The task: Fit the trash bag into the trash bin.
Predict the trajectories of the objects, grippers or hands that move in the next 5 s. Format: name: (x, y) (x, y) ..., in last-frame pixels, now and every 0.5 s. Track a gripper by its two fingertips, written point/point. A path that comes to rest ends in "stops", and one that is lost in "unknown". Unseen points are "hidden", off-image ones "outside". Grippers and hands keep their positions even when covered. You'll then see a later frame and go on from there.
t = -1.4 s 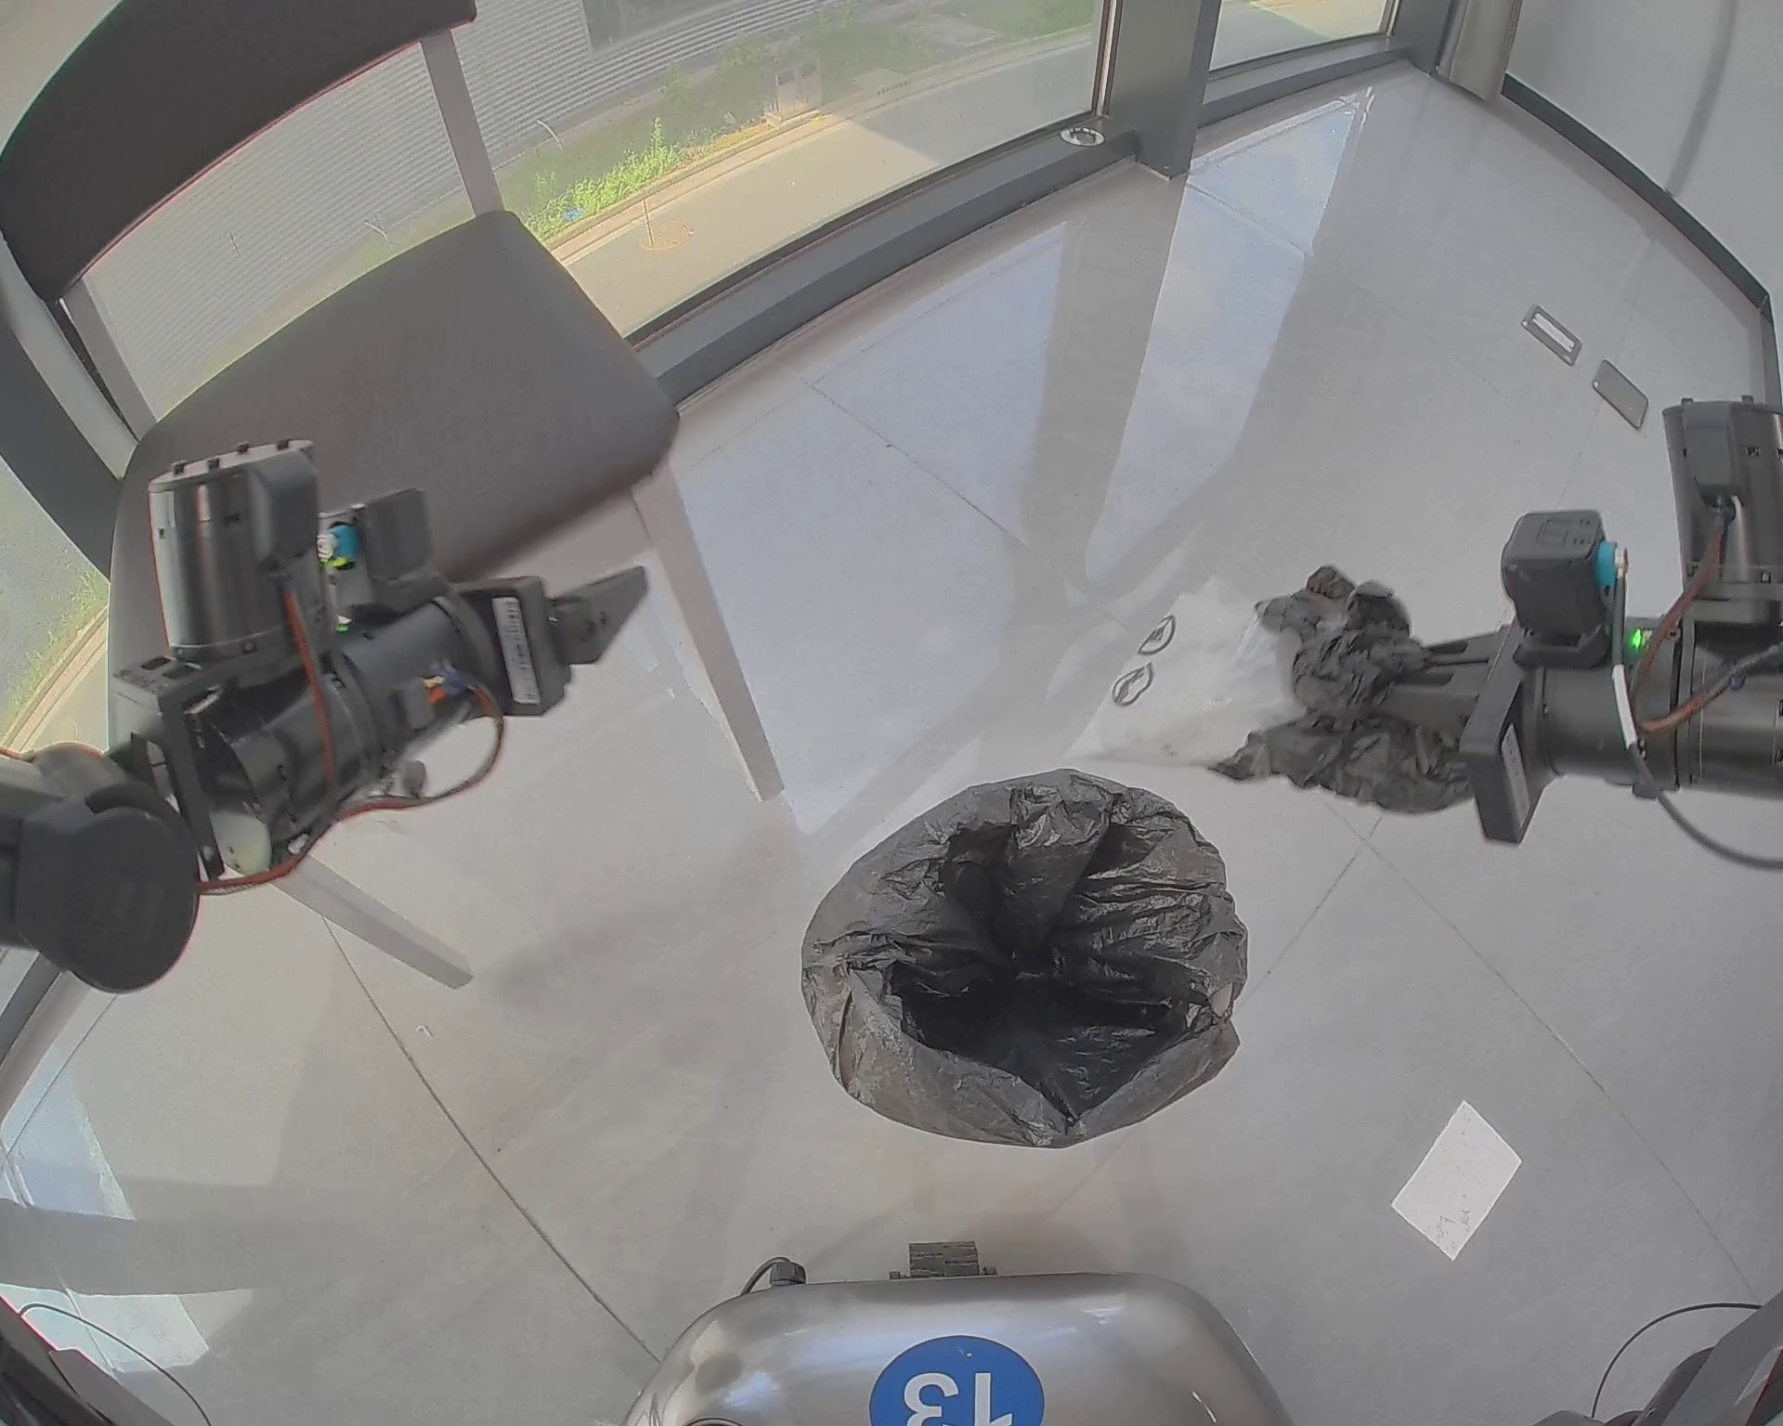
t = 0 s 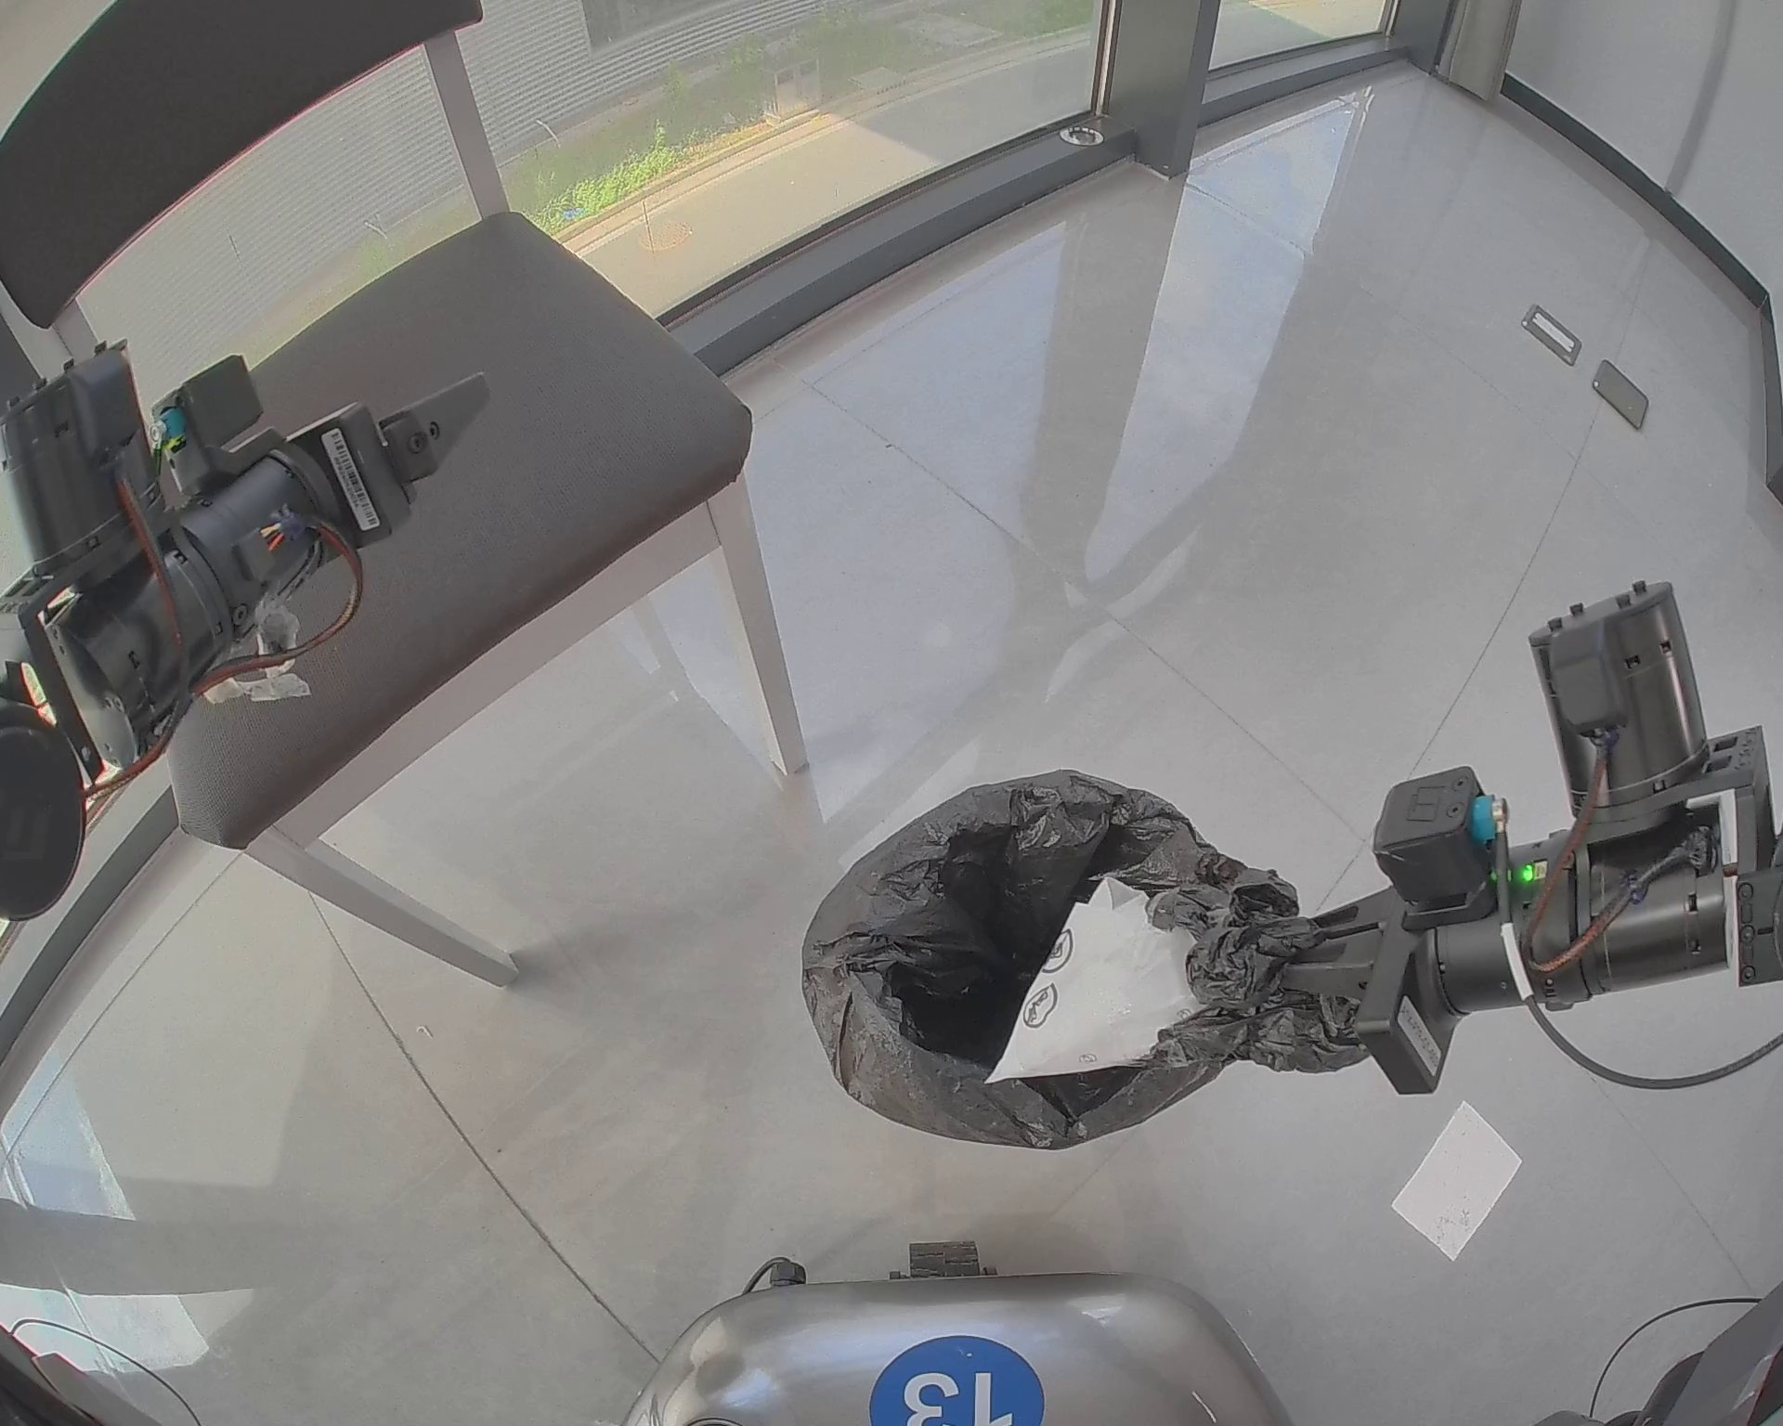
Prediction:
crumpled black and white plastic bag: (1181, 978) (1136, 974) (1090, 970) stops
robot's left gripper: (340, 442)/(478, 387) (305, 431)/(439, 372) (295, 444)/(429, 385) (274, 509)/(413, 484) (155, 691)/(306, 721) outside/(73, 915) outside/(44, 1187) (23, 1166)/(136, 1200) (116, 1197)/(252, 1282) (98, 1195)/(231, 1272) (97, 1195)/(229, 1271)
robot's right gripper: (1263, 963)/(1267, 953) (1210, 940)/(1214, 932) (1179, 933)/(1237, 831) (1184, 930)/(1273, 785) (1497, 835)/(1606, 740) outside (1773, 1145)/outside (1704, 1169)/outside (1691, 1185)/outside (1665, 1217)/(1760, 1134) (1705, 1173)/outside

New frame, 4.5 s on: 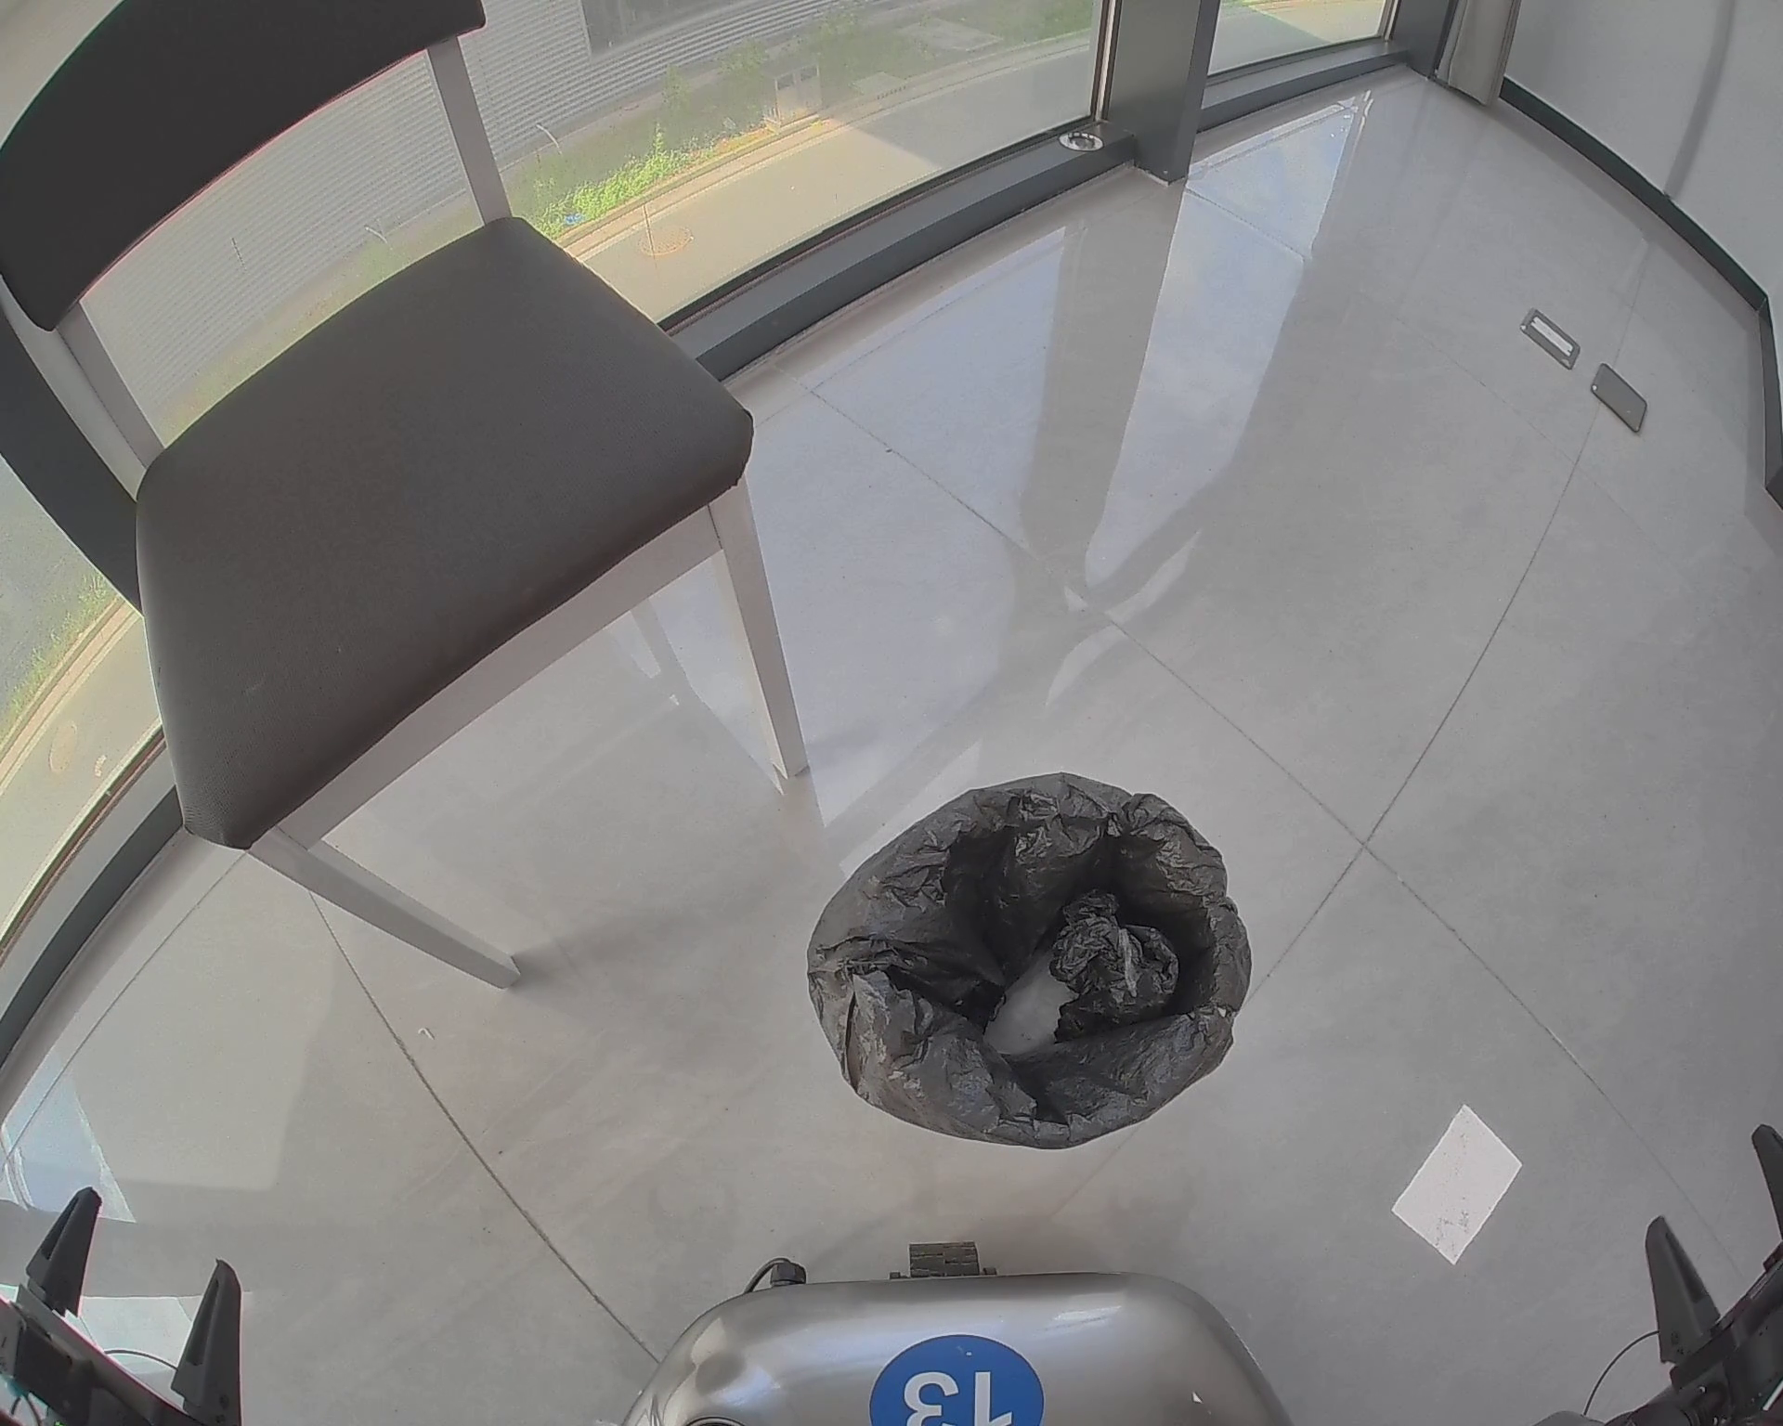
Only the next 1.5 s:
robot's right gripper: (1665, 1217)/(1760, 1134) (1705, 1173)/outside (1668, 1216)/(1751, 1142) (1704, 1171)/outside

